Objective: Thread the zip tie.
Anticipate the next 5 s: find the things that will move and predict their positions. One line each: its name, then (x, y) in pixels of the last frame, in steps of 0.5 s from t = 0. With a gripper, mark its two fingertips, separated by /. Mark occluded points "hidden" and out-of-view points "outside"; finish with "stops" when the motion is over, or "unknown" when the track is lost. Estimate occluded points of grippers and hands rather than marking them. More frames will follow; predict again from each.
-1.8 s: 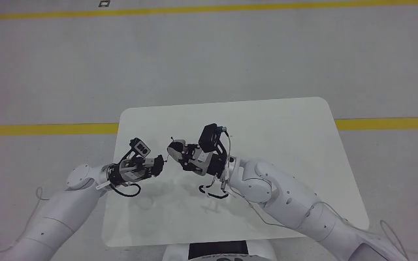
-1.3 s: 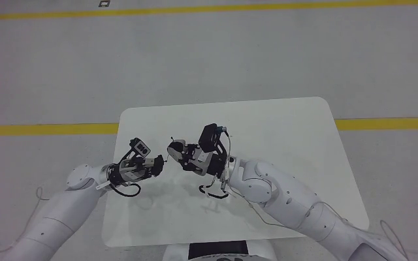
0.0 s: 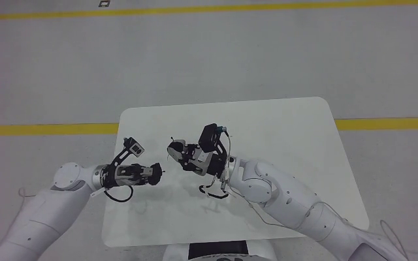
thin black zip tie: (170, 147) (170, 150) (169, 152) (169, 153) (169, 154) (168, 155) (164, 158) stops
robot's right gripper: (166, 150)/(167, 150) (166, 150)/(167, 150) (166, 155)/(166, 155) (166, 155)/(166, 155) (166, 155)/(166, 155) (164, 158)/(164, 158) (160, 160)/(161, 160) stops

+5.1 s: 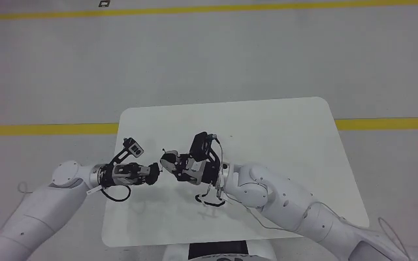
thin black zip tie: (163, 159) (163, 159) (163, 159) (164, 159) (164, 162) (164, 163) (165, 163) (164, 163) (162, 165) stops
robot's right gripper: (159, 162)/(159, 162) (159, 161)/(160, 160) (160, 161)/(160, 161) (161, 161)/(161, 161) (160, 166)/(160, 165) (162, 165)/(162, 164) (159, 168)/(159, 168) (161, 165)/(161, 165) (157, 169)/(157, 168) (156, 176)/(165, 159) (162, 189)/(180, 150)

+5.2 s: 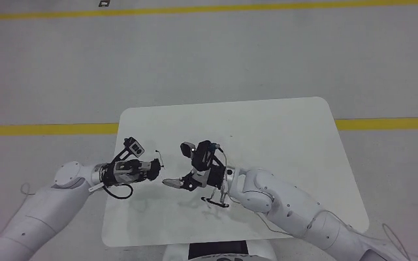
thin black zip tie: (161, 161) (157, 144) (160, 133) (163, 127) (165, 121) (166, 120) (167, 120) (167, 120) (169, 119) (169, 122) (167, 126)
small black tie head: (161, 166) (160, 153) (164, 143) (168, 137) (170, 131) stops
robot's left gripper: (160, 168)/(160, 168) (158, 155)/(158, 154) (162, 147)/(162, 147) (167, 139)/(167, 138) (170, 134)/(169, 133) stops
robot's right gripper: (163, 187)/(182, 147) (171, 181)/(195, 138) (174, 166)/(198, 123) (178, 159)/(203, 119) (179, 151)/(205, 110) (179, 149)/(204, 108) (177, 142)/(189, 119) (175, 138)/(179, 130) (173, 136)/(176, 130) (175, 132)/(175, 131) (179, 130)/(179, 130)

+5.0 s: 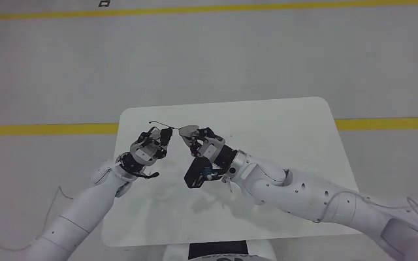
thin black zip tie: (167, 126) (171, 127) (175, 127) (179, 128) (182, 128) (184, 128) (185, 130) (183, 134) (181, 138) stops
robot's right gripper: (179, 130)/(179, 130) (182, 129)/(183, 128) (185, 129)/(186, 128) (188, 128)/(189, 128) (191, 128)/(192, 128) (194, 128)/(194, 128) (196, 128)/(196, 128) (197, 129)/(197, 129) (187, 144)/(200, 120) (180, 157)/(189, 134) (173, 159)/(190, 127)

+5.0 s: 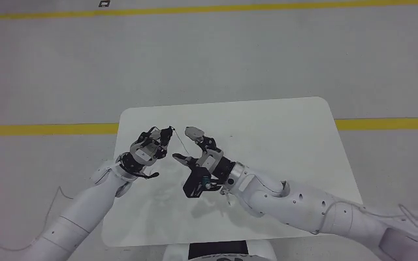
robot's right gripper: (173, 159)/(190, 127) (173, 143)/(182, 128) (175, 137)/(182, 127) (176, 135)/(182, 126) (178, 133)/(179, 132) (182, 129)/(182, 129) (176, 139)/(176, 139) (177, 140)/(178, 140) (183, 139)/(183, 138) (191, 138)/(191, 137) (212, 128)/(214, 125)

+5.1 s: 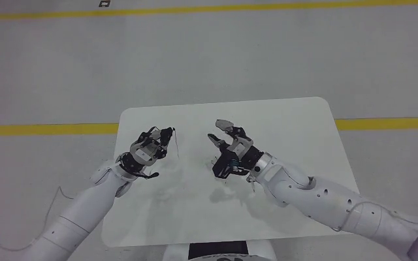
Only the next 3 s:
thin black zip tie: (176, 142) (176, 145) (178, 153) stops
small black tie head: (173, 130) (174, 132) (178, 139) stops
robot's left gripper: (172, 133)/(171, 132) (173, 134)/(173, 134) (177, 142)/(176, 142) stops
robot's right gripper: (208, 135)/(217, 121) (210, 144)/(239, 108) (227, 133)/(261, 100) stops

